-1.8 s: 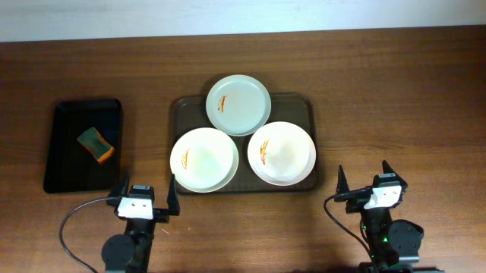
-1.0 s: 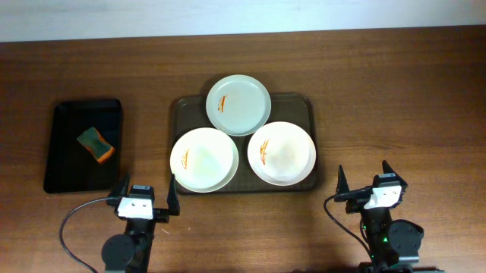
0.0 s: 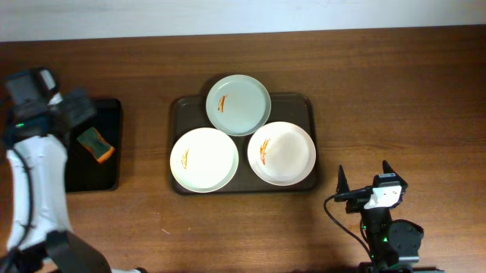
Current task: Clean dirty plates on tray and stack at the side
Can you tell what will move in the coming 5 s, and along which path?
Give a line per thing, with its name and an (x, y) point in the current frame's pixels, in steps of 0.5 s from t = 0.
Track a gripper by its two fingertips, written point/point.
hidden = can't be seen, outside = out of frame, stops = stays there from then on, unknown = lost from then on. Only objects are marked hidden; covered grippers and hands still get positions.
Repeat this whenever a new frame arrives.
green and orange sponge: (96, 145) (96, 148) (95, 150) (85, 138) (65, 111) (109, 157) (159, 159) (209, 162) (212, 162) stops
robot's left gripper: (50, 119)/(88, 100) (74, 156)/(101, 131) (88, 164)/(112, 142) (87, 146)/(94, 140) (79, 128)/(79, 128) (84, 122)/(84, 122) (216, 155)/(216, 155) (122, 105)/(160, 94) (108, 123)/(145, 106) stops
robot's right gripper: (342, 166)/(382, 162) (342, 166)/(382, 162) (342, 166)/(382, 162) (342, 166)/(382, 162) (342, 166)/(382, 162) (342, 166)/(382, 162) (342, 166)/(382, 162) (342, 166)/(382, 162) (319, 116)/(350, 106) (230, 151)/(239, 149) (233, 166)/(239, 166)

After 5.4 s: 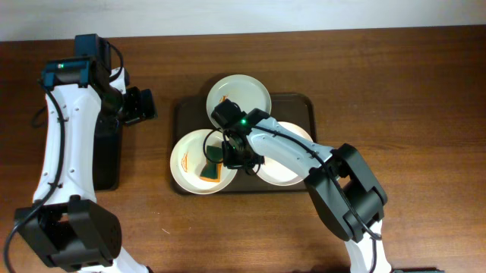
green and orange sponge: (213, 163) (213, 163) (213, 164) (212, 164) (205, 163) (198, 163) (192, 162) (193, 163) (194, 164) (145, 149) (119, 146)
cream plate: (204, 162) (205, 161) (205, 161) (205, 161) (204, 160) (202, 160) (201, 160) (201, 160) (200, 161) (210, 137) (210, 122)
robot's left gripper: (122, 128)/(156, 115) (168, 157)/(186, 150) (190, 162)/(207, 159) (206, 159)/(223, 157) (210, 161)/(221, 160) (193, 158)/(193, 158) (186, 158)/(186, 158) (176, 146)/(176, 146) (190, 158)/(190, 158) (138, 120)/(138, 120) (109, 137)/(109, 137)
robot's right gripper: (235, 165)/(240, 165) (232, 160)/(232, 160) (233, 159)/(239, 159) (235, 158)/(242, 158) (235, 159)/(241, 158) (234, 160)/(239, 160) (233, 160)/(233, 160) (233, 160)/(233, 160) (233, 160)/(234, 160) (232, 154)/(232, 154) (222, 110)/(222, 110)

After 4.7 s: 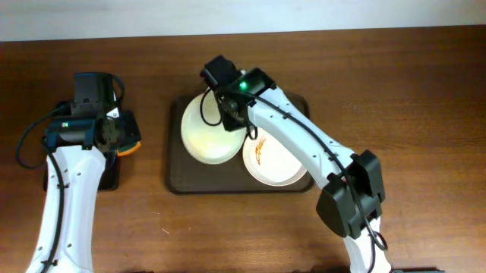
green and orange sponge: (126, 143) (115, 147) (116, 148) (117, 148) (118, 148) (122, 147) (174, 139) (188, 144) (189, 149) (167, 146) (139, 140)
cream plate: (214, 127) (207, 118) (297, 73) (342, 97) (351, 101) stops
pale blue-grey plate: (235, 105) (235, 105) (235, 105) (235, 105) (235, 105) (209, 133) (202, 145) (201, 146) (200, 148) (211, 131) (239, 104)
robot's left gripper: (121, 132)/(121, 132) (109, 137)/(109, 137) (109, 137)/(109, 137) (112, 137)/(112, 137) (112, 137)/(112, 137) (113, 137)/(113, 137) (173, 135)/(173, 135) (190, 142)/(190, 142) (170, 124)/(170, 124) (165, 149)/(165, 149) (137, 130)/(137, 130)
robot's right gripper: (243, 119)/(243, 119) (219, 105)/(219, 105) (332, 76)/(332, 76) (345, 88)/(371, 102) (255, 99)/(275, 101) (241, 125)/(241, 125) (232, 139)/(232, 139) (231, 139)/(232, 139) (230, 140)/(230, 140) (230, 143)/(230, 142) (251, 77)/(252, 77)

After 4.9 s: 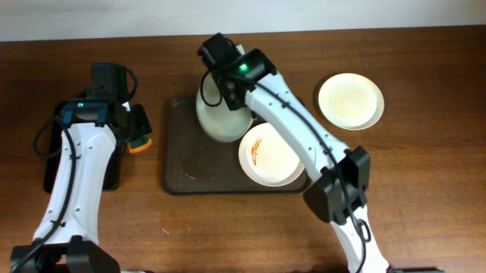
green and orange sponge: (138, 140) (142, 140) (144, 139) (144, 138) (144, 138) (144, 138) (175, 136) (177, 136) (179, 135) (192, 149) (188, 149)
pale blue-grey plate: (226, 107) (295, 93) (350, 85) (352, 100) stops
pinkish white plate: (273, 154) (273, 154) (273, 154) (273, 154) (273, 154) (267, 154) (213, 156) (213, 154) stops
robot's left gripper: (134, 130)/(134, 130) (139, 130)/(139, 130) (139, 130)/(139, 130) (139, 127)/(139, 127) (139, 128)/(139, 128) (139, 128)/(139, 128) (174, 127)/(174, 127) (210, 143)/(210, 143) (186, 149)/(186, 149) (200, 152)/(200, 152) (179, 153)/(179, 153)
robot's right gripper: (250, 89)/(250, 89) (261, 65)/(262, 65) (382, 95)/(383, 95) (308, 117)/(318, 119) (300, 155)/(312, 154) (294, 155)/(299, 155) (242, 148)/(242, 148) stops

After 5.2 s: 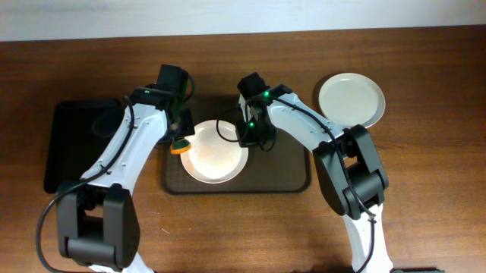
green and orange sponge: (179, 143) (199, 162) hidden hidden hidden (93, 140) (89, 146) stops
pinkish white plate: (214, 151) (219, 145) (240, 121) (253, 107) (308, 103) (352, 99) (352, 99) hidden (352, 99) stops
robot's left gripper: (178, 134)/(178, 134) (184, 157)/(184, 157) (147, 132)/(147, 132) (144, 134)/(144, 134) (145, 134)/(145, 134) (92, 131)/(92, 131) (74, 147)/(98, 128) (38, 126)/(74, 99) stops
robot's right gripper: (245, 145)/(246, 145) (245, 147)/(245, 147) (265, 98)/(265, 98) (283, 94)/(283, 94) (376, 103)/(382, 106) (279, 111)/(308, 117) (235, 140)/(266, 134) (274, 152)/(314, 142) (263, 137)/(298, 119) (287, 139)/(319, 119) (303, 163)/(334, 139)

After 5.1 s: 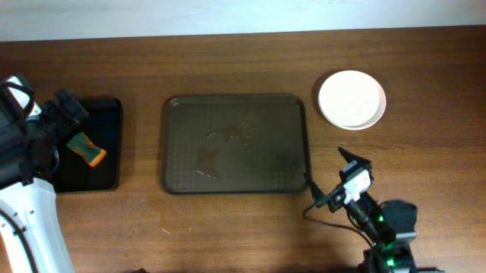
robot's left gripper: (38, 126)/(75, 99) (38, 126)/(75, 99) (38, 126)/(75, 99) (38, 126)/(75, 99) (74, 160)/(111, 136) (143, 146)/(181, 152) (133, 169)/(174, 173) (124, 173)/(166, 174) stops
robot's right gripper: (306, 171)/(338, 147) (327, 173)/(366, 159) (343, 165)/(384, 163) stops

